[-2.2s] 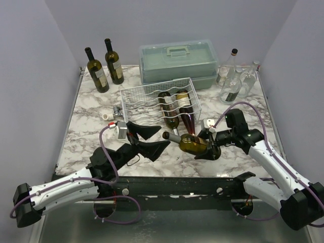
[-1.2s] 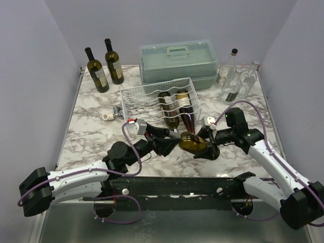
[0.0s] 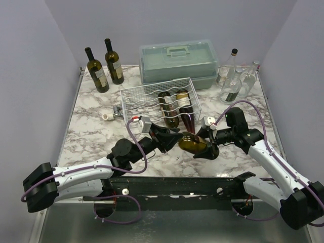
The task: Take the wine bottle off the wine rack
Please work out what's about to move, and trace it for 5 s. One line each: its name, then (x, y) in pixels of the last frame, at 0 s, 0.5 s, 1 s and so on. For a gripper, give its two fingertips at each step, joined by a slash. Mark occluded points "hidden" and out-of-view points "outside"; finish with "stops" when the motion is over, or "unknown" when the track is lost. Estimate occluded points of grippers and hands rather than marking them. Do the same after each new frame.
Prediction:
green wine bottle with grey neck: (194, 145) (190, 149) (169, 157) (153, 157) (138, 144) (125, 138) (112, 133) (101, 128) (93, 116) (88, 105) (87, 98)
robot's left gripper: (180, 130)/(183, 133) (180, 131)/(183, 135) (170, 131)/(174, 135) (158, 132)/(162, 137) (140, 121)/(145, 124) (123, 118)/(128, 120) (106, 111)/(112, 111) (90, 104)/(96, 103) (78, 96)/(84, 94) (70, 86)/(76, 83) (69, 78)/(74, 75)

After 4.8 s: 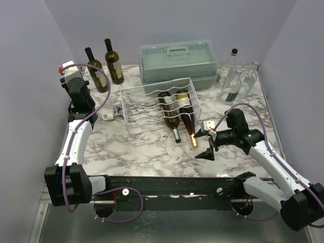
green wine bottle with grey neck: (87, 100) (89, 95) (90, 91) (93, 91) stops
robot's left gripper: (69, 82)/(74, 80) (72, 74)/(77, 71) (74, 69)/(79, 66) (77, 70)/(82, 67) (75, 69)/(84, 65) (67, 67)/(85, 58) (76, 71)/(93, 61) (98, 91)/(112, 82) (125, 111)/(139, 109) (151, 130)/(166, 133) (157, 137)/(173, 136)
robot's right gripper: (195, 156)/(193, 137) (195, 156)/(193, 137) (195, 156)/(194, 137) (195, 156)/(194, 137) (195, 156)/(194, 137) (195, 155)/(194, 137) (196, 155)/(195, 136) (196, 154)/(195, 135) (197, 153)/(197, 134) (197, 152)/(198, 133) (197, 148)/(200, 130)

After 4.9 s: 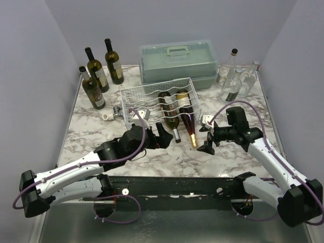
green wine bottle with grey neck: (169, 113) (169, 113) (169, 113) (169, 113) (170, 114) (171, 116) (171, 119) (171, 123) (170, 130) (166, 135) (164, 137)
robot's left gripper: (156, 135)/(172, 136) (168, 138)/(185, 135) (170, 140)/(183, 137) (169, 135)/(179, 132) (169, 135)/(178, 132) (170, 133)/(178, 131) (172, 134)/(177, 133) (169, 143)/(174, 142) (168, 152)/(173, 152) (164, 156)/(169, 156) (160, 160)/(165, 160)

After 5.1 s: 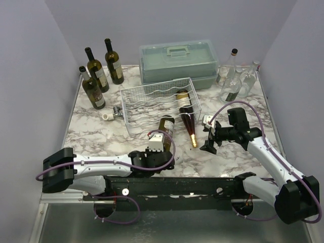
green wine bottle with grey neck: (164, 138) (165, 141) (170, 144) (172, 146) (178, 149) (184, 150) (190, 150) (192, 151) (194, 152) (197, 151) (201, 148)
robot's left gripper: (159, 160)/(165, 161) (158, 163)/(163, 164) (159, 166)/(164, 167) (160, 168)/(165, 169) (165, 171)/(170, 173) (174, 171)/(178, 173) (177, 169)/(181, 171) (179, 168)/(183, 170) (180, 164)/(187, 167) (182, 155)/(192, 160) (180, 142)/(190, 151)
robot's right gripper: (200, 148)/(203, 131) (200, 149)/(202, 131) (201, 153)/(201, 134) (202, 153)/(200, 133) (201, 154)/(198, 133) (195, 159)/(187, 139) (193, 161)/(184, 143) (194, 160)/(186, 145) (195, 161)/(188, 145) (195, 161)/(192, 144) (196, 157)/(195, 140)

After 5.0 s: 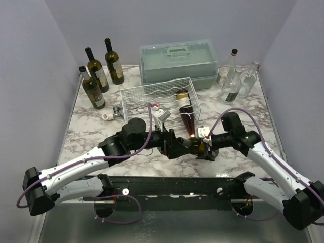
green wine bottle with grey neck: (201, 148) (209, 129) (213, 114) (215, 107) (218, 105) (219, 106) (221, 107) stops
robot's left gripper: (181, 142)/(190, 151) (166, 134)/(175, 147) (161, 137)/(171, 148) (162, 137)/(172, 147) (161, 138)/(171, 147) (161, 138)/(171, 146) (159, 139)/(169, 148) stops
robot's right gripper: (196, 157)/(195, 141) (202, 137)/(207, 123) (204, 119)/(212, 108) (206, 109)/(217, 102) (209, 105)/(221, 101) (210, 106)/(222, 101) (212, 102)/(228, 96) (216, 100)/(233, 92) (221, 94)/(239, 85) (222, 118)/(237, 106) (214, 133)/(224, 119)

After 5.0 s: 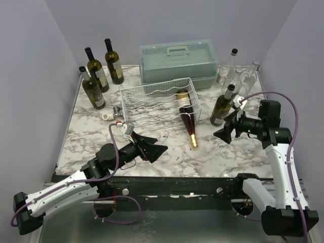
dark red wine bottle with gold cap: (187, 114) (187, 114) (187, 114) (187, 114) (187, 114) (187, 114) (187, 114) (189, 117) (192, 121) (193, 124) (194, 126)
white wire wine rack: (160, 105) (160, 105) (160, 105) (160, 105) (160, 105) (160, 105) (160, 105) (160, 105) (160, 106) (159, 109) (158, 112)
chrome and white tap: (112, 114) (112, 114) (112, 114) (112, 114) (112, 114) (112, 114) (112, 114) (112, 114) (112, 115) (109, 118) (107, 119)
robot's left gripper: (157, 139)/(167, 146) (156, 140)/(167, 146) (156, 140)/(167, 144) (154, 141)/(165, 144) (153, 141)/(164, 143) (152, 142)/(162, 144) (151, 143)/(161, 144) (150, 142)/(160, 144) (150, 143)/(161, 144) (150, 141)/(162, 144) (152, 136)/(167, 139)
robot's right gripper: (214, 133)/(224, 119) (209, 138)/(217, 125) (193, 148)/(199, 134) (185, 138)/(197, 129) (186, 134)/(196, 130) (184, 133)/(194, 130) (186, 133)/(193, 131) (190, 136)/(196, 133) (196, 139)/(202, 135) (200, 141)/(206, 137) (201, 142)/(207, 138)

